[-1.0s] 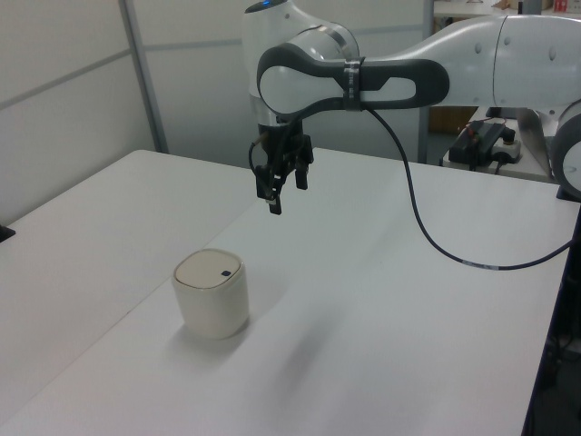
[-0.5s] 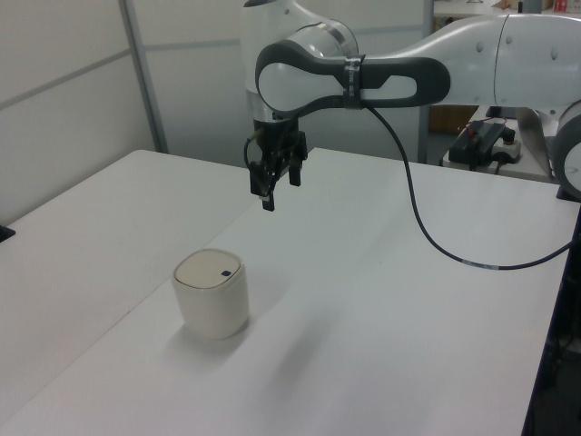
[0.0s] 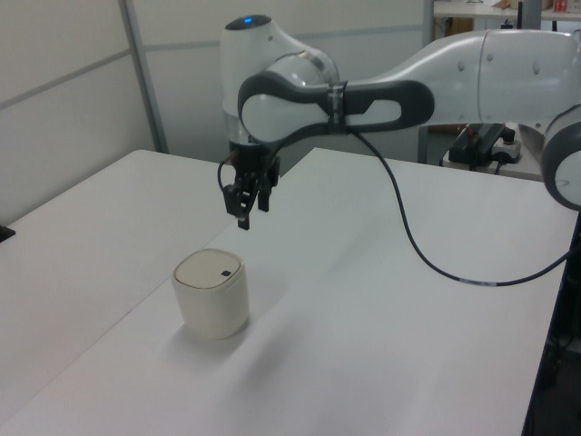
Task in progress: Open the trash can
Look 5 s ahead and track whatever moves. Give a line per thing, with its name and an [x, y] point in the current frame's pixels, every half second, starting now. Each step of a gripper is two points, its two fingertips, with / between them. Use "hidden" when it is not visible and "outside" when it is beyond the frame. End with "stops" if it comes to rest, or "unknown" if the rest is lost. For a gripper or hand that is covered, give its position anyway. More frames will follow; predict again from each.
white trash can lid: [208, 269] [208, 269] [208, 269] [208, 270] [203, 263] [189, 247] [185, 243] stops
gripper: [264, 210]/[245, 227] [238, 256]/[232, 261] [230, 266]/[230, 266] [228, 271]/[227, 271] [226, 268]/[226, 268] [263, 218]/[251, 228] [289, 203]/[264, 227] [295, 195]/[270, 221] stops

